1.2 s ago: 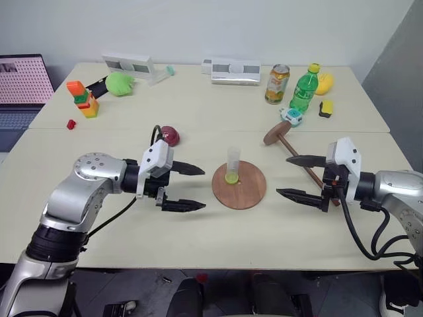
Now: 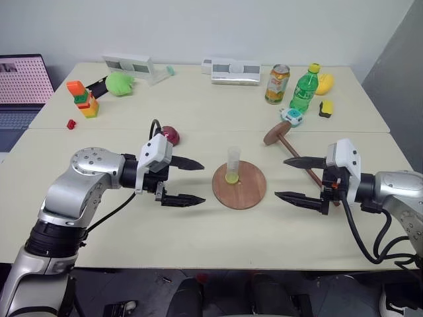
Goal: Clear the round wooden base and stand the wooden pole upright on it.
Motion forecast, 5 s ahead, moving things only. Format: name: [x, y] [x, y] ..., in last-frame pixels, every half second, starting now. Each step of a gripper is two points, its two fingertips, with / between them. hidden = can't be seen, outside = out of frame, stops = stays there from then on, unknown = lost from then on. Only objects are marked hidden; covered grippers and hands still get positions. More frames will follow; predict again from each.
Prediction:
clear tube with yellow cap: [233, 166] [233, 166] [233, 166] [229, 160] [202, 136] [139, 106] [138, 127] stops
left gripper: [204, 168]/[206, 200] [221, 158]/[227, 186] [234, 156]/[241, 177] [238, 152]/[244, 165] [210, 131]/[217, 138] [137, 102]/[149, 103] [133, 121]/[147, 122] [129, 130]/[152, 130] [125, 136]/[154, 138] [143, 143]/[164, 161] [172, 147]/[183, 176]
right gripper: [283, 162]/[274, 193] [284, 159]/[275, 191] [285, 157]/[274, 189] [285, 155]/[272, 186] [281, 152]/[268, 183] [274, 151]/[260, 180] [274, 150]/[260, 179] [273, 151]/[259, 180] [272, 152]/[258, 181] [281, 151]/[268, 177] [292, 152]/[279, 173]

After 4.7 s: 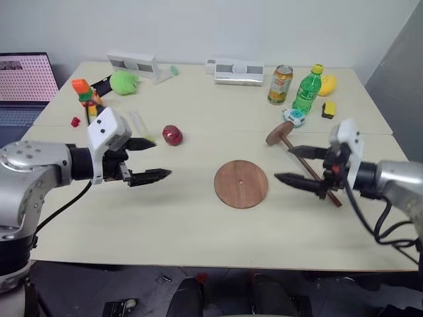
clear tube with yellow cap: [141, 127] [136, 129] [130, 130] [126, 131] [123, 132] [128, 131] [130, 131] stops
wooden pole with disc top: [302, 160] [301, 158] [299, 155] [291, 146] [263, 107] [249, 99] [242, 114] [238, 126] [238, 129] [239, 133] [239, 134]
left gripper: [157, 145]/[172, 172] [183, 148]/[191, 178] [209, 152]/[209, 185] [221, 156]/[218, 190] [207, 162]/[205, 194] [201, 166]/[201, 197] [202, 170]/[202, 201] [203, 172]/[202, 203] stops
right gripper: [288, 150]/[274, 175] [294, 153]/[283, 172] [301, 155]/[292, 169] [296, 153]/[289, 161] [256, 127]/[251, 132] [237, 123]/[232, 127] [232, 134]/[227, 139] [229, 144]/[224, 149] [229, 147]/[224, 152] [229, 150]/[225, 155] [231, 156]/[226, 161]

